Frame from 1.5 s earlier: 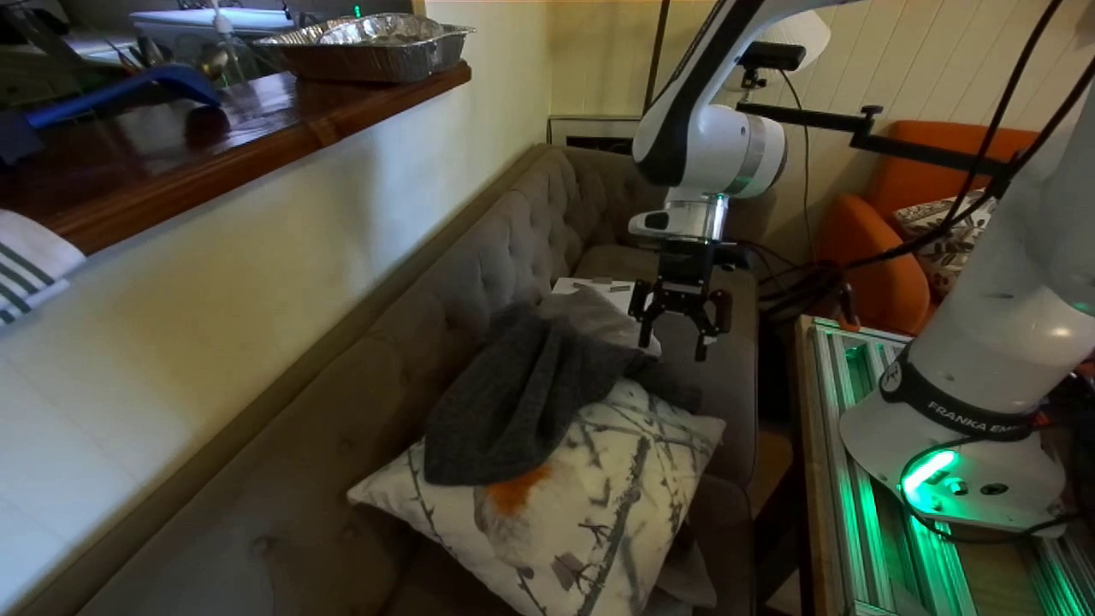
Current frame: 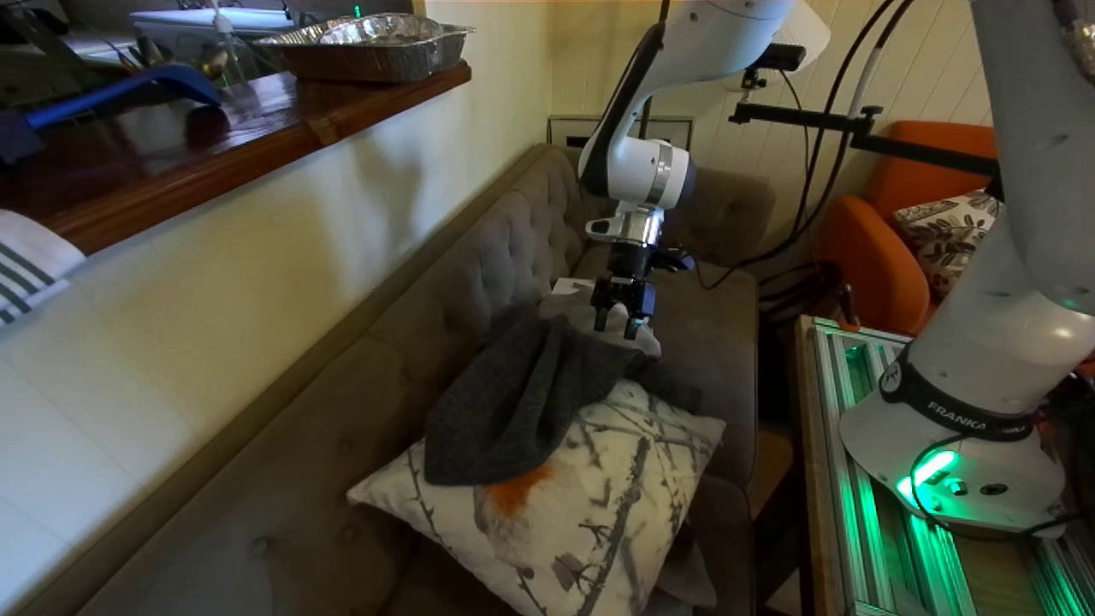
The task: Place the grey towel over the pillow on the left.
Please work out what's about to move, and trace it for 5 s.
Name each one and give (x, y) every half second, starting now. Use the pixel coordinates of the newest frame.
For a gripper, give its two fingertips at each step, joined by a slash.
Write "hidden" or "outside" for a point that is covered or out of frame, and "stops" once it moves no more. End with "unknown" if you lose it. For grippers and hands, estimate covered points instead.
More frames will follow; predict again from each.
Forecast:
gripper: (603, 331)/(631, 339) (604, 338)/(632, 338) (607, 347)/(626, 345) (606, 343)/(624, 341) (602, 347)/(625, 344) (598, 347)/(620, 345) (610, 357)/(635, 351) (622, 359)/(635, 356) (617, 347)/(618, 347) (633, 366)/(634, 367) (643, 371)/(645, 372)

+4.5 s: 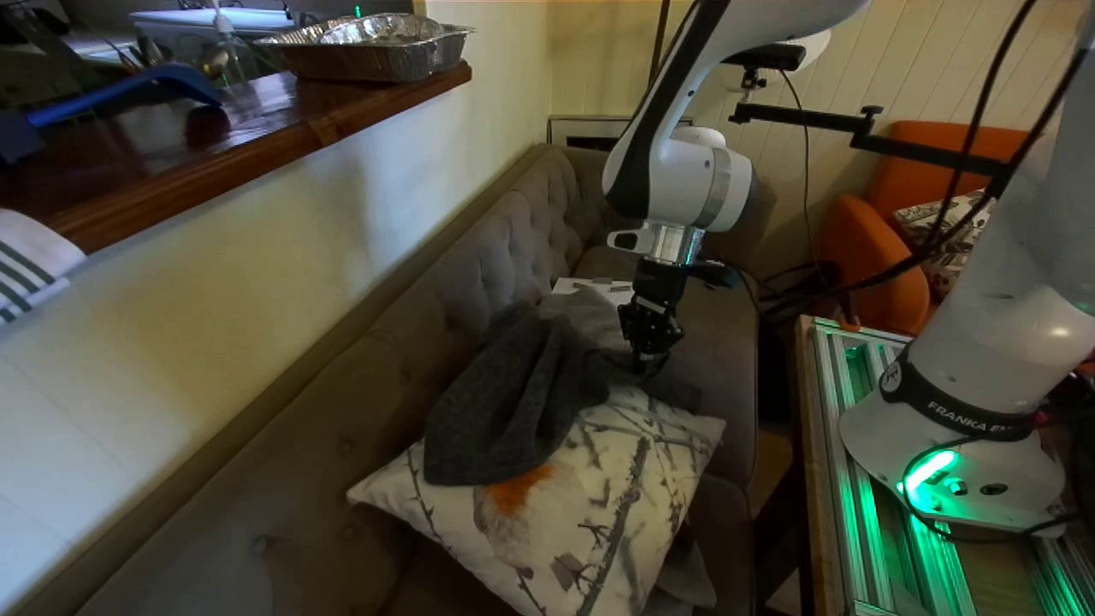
dark grey towel: (529, 392) (528, 394) (525, 397) (522, 410) (519, 423) (520, 425) (521, 428) (526, 426) (535, 420) stops
white bird-print pillow: (551, 489) (551, 489) (551, 489) (547, 498) (543, 507) (542, 508) (542, 510) (543, 509) (546, 503) stops
gripper: (636, 369)/(637, 370) (642, 370)/(643, 371) (600, 399)/(602, 401) (616, 444)/(619, 445) (669, 434)/(672, 434) (676, 440)/(682, 439) (676, 444)/(679, 444) (688, 456)/(696, 453) (652, 438)/(704, 426) (583, 337)/(662, 344) (591, 247)/(658, 269)

